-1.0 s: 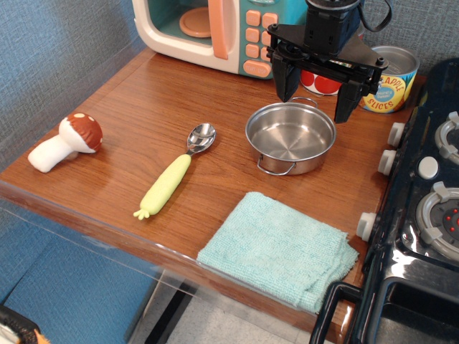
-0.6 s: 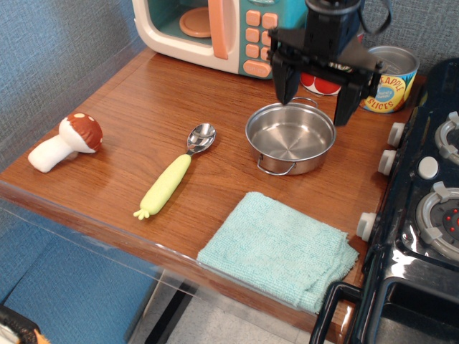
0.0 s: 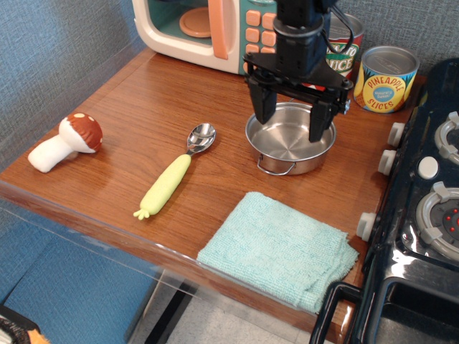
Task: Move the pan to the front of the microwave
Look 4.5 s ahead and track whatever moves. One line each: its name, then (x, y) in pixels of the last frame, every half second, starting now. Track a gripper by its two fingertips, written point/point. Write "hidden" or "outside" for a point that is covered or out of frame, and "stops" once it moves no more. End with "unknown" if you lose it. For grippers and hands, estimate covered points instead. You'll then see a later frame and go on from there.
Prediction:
small steel pan: (290, 138) (290, 138) (290, 138) (272, 121) (221, 63) (156, 70) (144, 92) stops
black robot gripper: (263, 123)/(315, 141) (295, 135)/(344, 154) (307, 156)/(342, 168) (302, 140)/(314, 149) (257, 76)/(268, 80) (186, 82)/(198, 86) (172, 102)/(183, 107) (164, 96)/(189, 102) (151, 64)/(196, 73) (156, 65)/(203, 75)

